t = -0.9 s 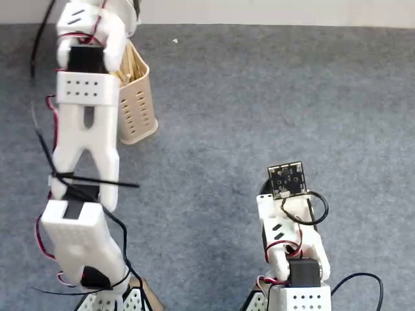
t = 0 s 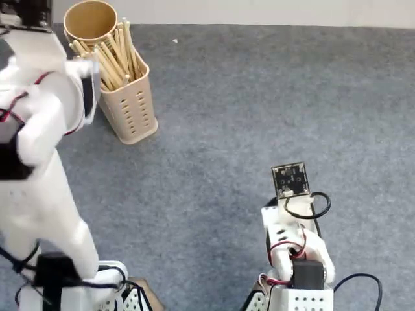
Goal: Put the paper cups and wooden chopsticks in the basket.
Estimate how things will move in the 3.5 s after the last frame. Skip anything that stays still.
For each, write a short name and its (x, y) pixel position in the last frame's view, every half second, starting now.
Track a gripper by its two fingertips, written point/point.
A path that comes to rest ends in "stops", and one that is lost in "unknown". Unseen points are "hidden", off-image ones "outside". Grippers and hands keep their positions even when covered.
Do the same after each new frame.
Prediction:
left gripper: (93, 73)/(80, 73) (107, 143)/(98, 143) (123, 207)/(115, 207) (120, 215)/(112, 215) stops
right gripper: (283, 196)/(276, 197) (283, 200)/(275, 201) (283, 203)/(275, 205) (281, 220)/(274, 222) stops

